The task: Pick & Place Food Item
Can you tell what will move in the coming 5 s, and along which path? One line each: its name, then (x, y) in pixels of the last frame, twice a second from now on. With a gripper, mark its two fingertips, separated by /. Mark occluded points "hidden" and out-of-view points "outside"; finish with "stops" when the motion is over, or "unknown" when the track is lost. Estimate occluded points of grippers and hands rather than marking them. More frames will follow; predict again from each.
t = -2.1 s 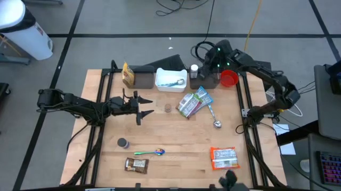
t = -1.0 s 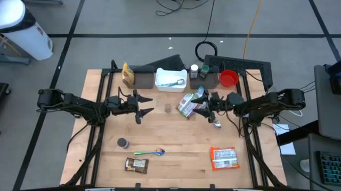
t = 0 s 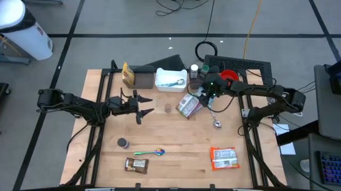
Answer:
green and pink noodle packet: (189, 105) (189, 105) (189, 105) (189, 105) (190, 105) (193, 109) (192, 118) (190, 127) (189, 131) stops
robot's left gripper: (153, 100)/(154, 109) (153, 100)/(154, 109) (153, 100)/(154, 109) (153, 100)/(154, 109) (155, 99)/(156, 108) (163, 94)/(163, 104) (178, 105)/(174, 114) (188, 117)/(182, 124) (190, 120)/(184, 128) stops
robot's right gripper: (197, 98)/(201, 93) (197, 103)/(201, 98) (197, 104)/(199, 101) (198, 103)/(198, 102) (194, 102)/(194, 102) (193, 108)/(193, 108) (193, 120)/(193, 120) (194, 127)/(194, 127) (192, 130)/(192, 130) stops

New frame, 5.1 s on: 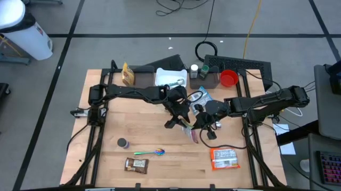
green and pink noodle packet: (190, 131) (190, 131) (190, 129) (186, 119) (178, 99) (162, 61) (140, 51) (138, 61) (136, 64) (136, 65) (146, 77)
robot's left gripper: (189, 123)/(186, 127) (188, 124)/(187, 126) (188, 123)/(188, 124) (185, 116)/(185, 116) (180, 97)/(180, 97) (156, 50)/(156, 50) (137, 46)/(137, 46) (135, 57)/(135, 57) (132, 60)/(132, 60) (133, 62)/(133, 62) (145, 73)/(145, 73)
robot's right gripper: (191, 129)/(191, 129) (191, 129)/(191, 129) (192, 130)/(191, 129) (192, 125)/(190, 119) (196, 110)/(197, 103) (194, 107)/(196, 101) (194, 105)/(196, 99) (197, 104)/(199, 99) stops

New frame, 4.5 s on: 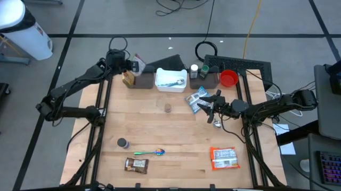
green and pink noodle packet: (136, 65) (146, 77) (156, 89) (163, 97) (165, 99) (166, 100) (168, 99) (170, 95) (175, 88) (180, 83) (181, 83)
robot's left gripper: (133, 62)/(133, 62) (145, 73)/(145, 73) (155, 87)/(155, 87) (158, 94)/(158, 94) (160, 95)/(160, 95) (163, 95)/(163, 95) (163, 94)/(163, 94) (165, 85)/(165, 90) (163, 75)/(166, 78) (174, 82)/(176, 81) (176, 82)/(178, 80)
robot's right gripper: (197, 103)/(199, 98) (197, 104)/(199, 99) (187, 106)/(188, 100) (171, 102)/(171, 95) (169, 101)/(169, 94) (169, 100)/(169, 97) (169, 96)/(169, 96) (170, 93)/(170, 93) (179, 85)/(179, 85) (184, 83)/(184, 83) (183, 86)/(183, 86)

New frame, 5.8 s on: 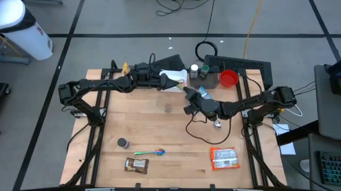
green and pink noodle packet: (181, 86) (180, 89) (180, 91) (179, 93) (181, 95) (165, 79) (144, 74) (138, 75) (144, 85) (151, 104) (158, 118)
robot's left gripper: (177, 85)/(179, 83) (176, 87)/(178, 85) (176, 88)/(177, 88) (177, 89)/(177, 89) (176, 88)/(176, 88) (162, 71)/(162, 71) (143, 68)/(143, 68) (135, 68)/(135, 68) (141, 75)/(141, 75) (150, 106)/(150, 106) (158, 116)/(158, 116)
robot's right gripper: (184, 88)/(184, 88) (182, 91)/(182, 91) (182, 91)/(182, 91) (181, 94)/(181, 94) (183, 94)/(183, 91) (189, 99)/(191, 90) (190, 100)/(193, 92) (192, 101)/(195, 93) (191, 101)/(193, 93) (192, 102)/(191, 94) (179, 107)/(175, 99)

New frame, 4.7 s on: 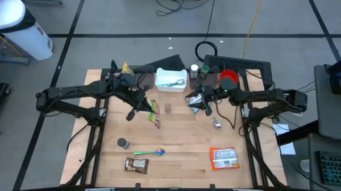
green and pink noodle packet: (155, 114) (160, 121) (162, 121) (164, 122) (166, 122) (166, 123) (168, 121) (169, 119) (165, 120) (162, 120) (162, 120)
robot's left gripper: (154, 111)/(154, 111) (160, 119)/(160, 119) (165, 122)/(165, 122) (167, 122)/(167, 122) (167, 121)/(167, 121) (167, 121)/(167, 121) (169, 119)/(168, 120) (171, 113)/(169, 116) (164, 99)/(163, 105) (155, 96)/(155, 102) (145, 98)/(147, 101)
robot's right gripper: (187, 105)/(185, 97) (175, 107)/(170, 100) (174, 112)/(168, 106) (175, 113)/(168, 107) (174, 112)/(170, 109) (171, 110)/(171, 110) (171, 109)/(171, 109) (170, 106)/(170, 106) (173, 101)/(173, 101) (173, 100)/(173, 100) (175, 110)/(172, 104)

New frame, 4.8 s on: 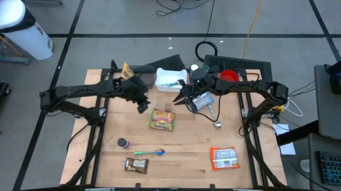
green and pink noodle packet: (162, 120) (162, 120) (162, 120) (162, 120) (162, 120) (163, 120) (163, 120) (164, 123) (158, 117) (150, 102) (141, 85)
robot's left gripper: (148, 98)/(150, 102) (143, 104)/(146, 105) (146, 111)/(149, 112) (149, 116)/(152, 116) (152, 116)/(154, 117) (150, 117)/(152, 118) (152, 118)/(155, 120) (155, 119)/(155, 119) (158, 115)/(158, 115) (148, 97)/(148, 97) (137, 77)/(137, 77)
robot's right gripper: (174, 105)/(173, 102) (176, 115)/(173, 107) (178, 117)/(176, 109) stops

